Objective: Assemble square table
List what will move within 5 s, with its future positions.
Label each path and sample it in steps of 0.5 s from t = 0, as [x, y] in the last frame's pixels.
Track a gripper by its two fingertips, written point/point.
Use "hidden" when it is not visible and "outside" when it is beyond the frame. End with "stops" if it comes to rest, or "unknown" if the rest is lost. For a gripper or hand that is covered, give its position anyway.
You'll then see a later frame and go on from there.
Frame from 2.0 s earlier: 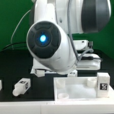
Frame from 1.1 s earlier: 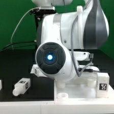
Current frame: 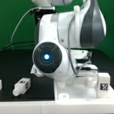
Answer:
white table leg: hidden hidden [75, 58] [72, 60] [68, 65] [63, 70] [62, 75] [62, 79] [63, 83] [62, 84] [61, 84]
gripper: [68, 71]/[75, 72] [69, 58]/[78, 58] [70, 60]/[78, 60] [70, 55]/[80, 54] [60, 62]/[70, 61] [58, 64]/[68, 63] [59, 70]/[69, 70] [58, 75]/[68, 75] [58, 78]/[68, 78] [55, 78]/[72, 78] [50, 77]/[74, 76]

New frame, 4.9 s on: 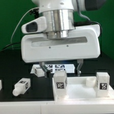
white table leg: [61, 84] [61, 84] [61, 84] [63, 84] [63, 84] [62, 83] [62, 83] [62, 83] [62, 83] [61, 84] [63, 84]
gripper: [52, 77]/[76, 76] [46, 78]/[70, 77] [52, 78]/[63, 78] [56, 75]/[62, 78] [56, 74]/[57, 77] [57, 73]/[69, 78] [53, 74]/[73, 78] [51, 78]/[73, 78] [54, 78]/[69, 79] [60, 78]/[68, 80] [68, 78]/[69, 81]

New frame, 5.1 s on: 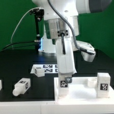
gripper: [68, 78]/[69, 81] [64, 77]/[75, 82] [59, 77]/[77, 81] [55, 80]/[79, 79] [59, 80]/[69, 81] [57, 79]/[61, 81] [58, 78]/[63, 82] [52, 77]/[70, 80] [52, 78]/[74, 79] [57, 78]/[69, 80] [63, 77]/[66, 81]

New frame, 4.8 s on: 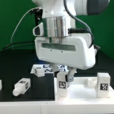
gripper: [59, 78]/[68, 81] [68, 78]/[65, 83] [65, 77]/[67, 84] [61, 78]/[71, 83] [56, 80]/[74, 83] [60, 80]/[66, 83] [66, 80]/[64, 84] [63, 79]/[66, 84] [58, 79]/[71, 84] [54, 81]/[74, 85] [60, 82]/[67, 84]

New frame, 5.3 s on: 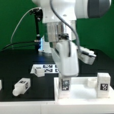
gripper: [62, 81]/[66, 84] [66, 82]/[63, 85] [64, 80]/[68, 85] [58, 80]/[74, 84] [57, 81]/[71, 83] [59, 81]/[65, 83] [62, 80]/[62, 83] [63, 80]/[61, 84] [67, 73]/[63, 80] [68, 73]/[64, 80] [80, 66]/[80, 73]

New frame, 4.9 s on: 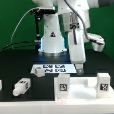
white table leg: [64, 86] [64, 86] [64, 86] [64, 86] [64, 86] [63, 86] [67, 83] [76, 80] [86, 75] [87, 70] [85, 66]
white square tabletop: [82, 90] [82, 90] [82, 90] [82, 90] [82, 90] [80, 89] [72, 86] [65, 83] [67, 82] [67, 79] [61, 77]
gripper: [79, 66]/[80, 73] [80, 66]/[80, 73] [81, 66]/[84, 72] [76, 76]/[78, 82] [74, 80]/[75, 84] [74, 81]/[74, 82] [55, 77]/[56, 77] [48, 77]/[50, 77] [45, 77]/[47, 78] [42, 78]/[44, 77] [44, 79]/[45, 79]

